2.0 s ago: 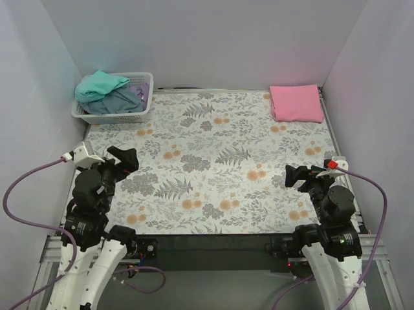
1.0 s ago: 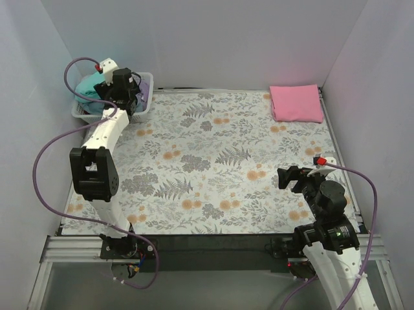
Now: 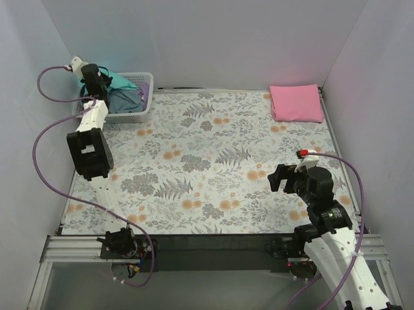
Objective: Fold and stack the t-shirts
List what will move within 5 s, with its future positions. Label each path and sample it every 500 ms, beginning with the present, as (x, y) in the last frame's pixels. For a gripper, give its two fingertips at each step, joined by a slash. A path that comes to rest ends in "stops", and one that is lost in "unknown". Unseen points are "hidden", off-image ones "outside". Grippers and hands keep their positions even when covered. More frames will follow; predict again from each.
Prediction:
teal t-shirt: (105, 83) (199, 52) (241, 194) (241, 194) (241, 194) (242, 193) (227, 183) (214, 127) (208, 147) (206, 140) (206, 140)
robot's left gripper: (105, 76)/(106, 74) (176, 42)/(177, 41) (161, 147)/(176, 143) (178, 180)/(191, 176) (200, 194)/(211, 192) (211, 194)/(212, 194) (169, 142)/(170, 142) (143, 90)/(144, 90) (121, 154)/(137, 146) (144, 164)/(162, 158) (140, 163)/(157, 157)
robot's right gripper: (269, 176)/(289, 174) (270, 174)/(290, 171) (265, 170)/(284, 167) (251, 193)/(263, 192) (255, 194)/(268, 193) (258, 198)/(271, 197) (264, 189)/(264, 189) (280, 111)/(280, 111) (261, 151)/(272, 146) (242, 158)/(252, 155) (213, 126)/(221, 126)

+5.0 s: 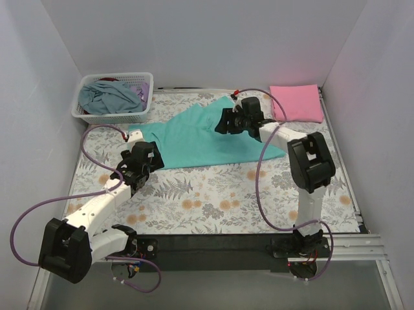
teal t-shirt: (206, 140) (206, 140) (208, 141) (209, 144) (208, 152) (208, 153) (208, 154) (198, 170) stops
robot's left gripper: (140, 164)/(158, 158) (139, 162)/(157, 157) (139, 162)/(157, 156) (136, 159)/(154, 153) (135, 160)/(153, 153) (135, 160)/(152, 154) (135, 160)/(152, 154) (125, 162)/(141, 153) (131, 165)/(147, 156) (137, 170)/(153, 163) (136, 169)/(152, 162)
robot's right gripper: (216, 130)/(224, 129) (206, 117)/(213, 118) (207, 121)/(207, 121) (196, 172)/(196, 172) (209, 196)/(215, 189) (218, 186)/(226, 183) (213, 192)/(213, 192) (183, 239)/(183, 236) (232, 178)/(241, 175) (272, 173)/(282, 176) (273, 172)/(282, 174)

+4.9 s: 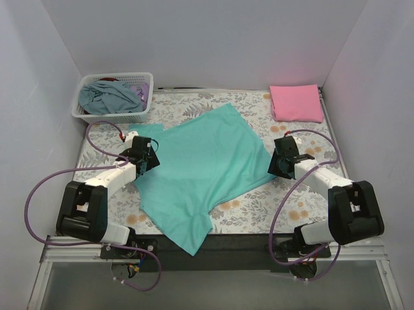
teal t-shirt: (198, 170) (198, 170) (200, 170) (201, 170) (203, 171) (209, 173) (211, 175) (212, 177) (212, 175) (213, 159) (215, 157)
robot's left gripper: (136, 169)/(152, 162) (137, 172)/(152, 165) (137, 171)/(152, 165) (139, 170)/(155, 164) (153, 167)/(171, 162) (169, 202)/(185, 196) (167, 206)/(184, 200) (149, 173)/(165, 165) (153, 156)/(168, 151) (162, 129)/(178, 126) (157, 130)/(175, 126)
robot's right gripper: (273, 171)/(281, 174) (281, 174)/(281, 174) (292, 174)/(292, 174) (282, 173)/(288, 175) (258, 164)/(264, 165) (270, 164)/(275, 165) (280, 167)/(285, 169) (236, 188)/(242, 186) (236, 211)/(242, 208) (224, 204)/(229, 201) (241, 168)/(247, 167)

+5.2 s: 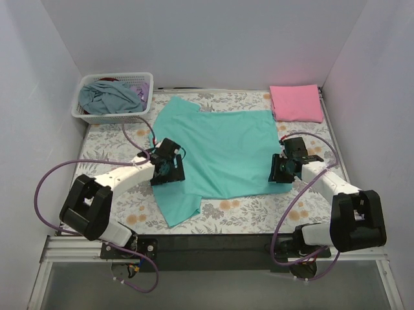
teal t-shirt: (215, 156) (213, 156) (212, 157) (212, 157) (212, 157) (212, 157) (212, 157) (212, 157) (212, 158) (213, 153) (212, 148)
robot's left gripper: (162, 182)/(180, 179) (151, 196)/(168, 188) (147, 185)/(165, 175) (145, 197)/(155, 191) (146, 200)/(153, 196) (149, 197)/(151, 196) (149, 197)/(151, 196) (149, 197)/(151, 195) (148, 197)/(150, 196) (152, 177)/(153, 176) (149, 167)/(151, 166)
robot's right gripper: (269, 180)/(276, 181) (274, 185)/(280, 187) (277, 180)/(285, 182) (274, 185)/(282, 186) (274, 185)/(282, 186) (283, 189)/(294, 193) (282, 194)/(290, 198) (288, 197)/(288, 197) (288, 198)/(288, 198) (290, 180)/(290, 180) (290, 163)/(290, 163)

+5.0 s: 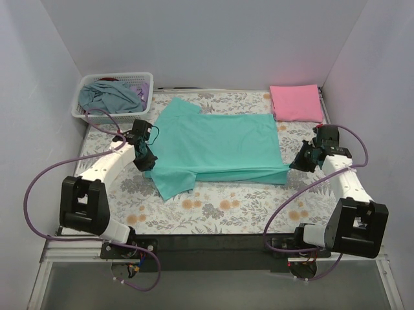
teal t-shirt: (212, 148) (212, 147) (211, 145) (211, 145) (211, 144) (211, 144) (209, 150) (208, 157) stops
robot's left gripper: (149, 169)/(151, 168) (149, 166)/(151, 165) (149, 162)/(150, 161) (149, 163)/(150, 162) (149, 158)/(150, 157) (148, 156)/(150, 155) (142, 177)/(144, 176) (141, 186)/(143, 185) (141, 183)/(143, 181) (144, 169)/(147, 167) (139, 176)/(149, 169)
robot's right gripper: (291, 166)/(291, 166) (286, 157)/(286, 157) (282, 153)/(282, 153) (283, 154)/(283, 154) (284, 153)/(284, 153) (285, 152)/(285, 152) (283, 175)/(283, 175) (282, 198)/(282, 198) (285, 188)/(285, 188) (282, 171)/(282, 171) (277, 174)/(283, 176)

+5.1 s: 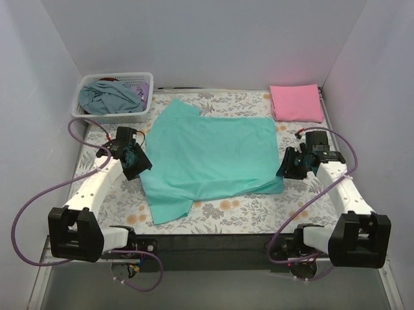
teal t-shirt: (209, 158) (209, 159) (209, 156) (210, 144) (210, 144) (209, 145) (209, 149) stops
robot's left gripper: (139, 176)/(149, 169) (152, 166)/(161, 161) (157, 155)/(165, 150) (160, 152)/(171, 146) (150, 177)/(163, 171) (146, 175)/(158, 169) (147, 176)/(159, 171) (148, 177)/(160, 172) (147, 177)/(160, 172) (140, 189)/(152, 181) (144, 187)/(153, 181)
robot's right gripper: (277, 174)/(283, 176) (262, 164)/(270, 164) (261, 155)/(268, 155) (257, 146)/(265, 146) (232, 174)/(236, 173) (227, 184)/(230, 183) (232, 191)/(237, 190) (260, 182)/(266, 182) (266, 200)/(271, 200) (274, 185)/(285, 188) (280, 182)/(288, 187)

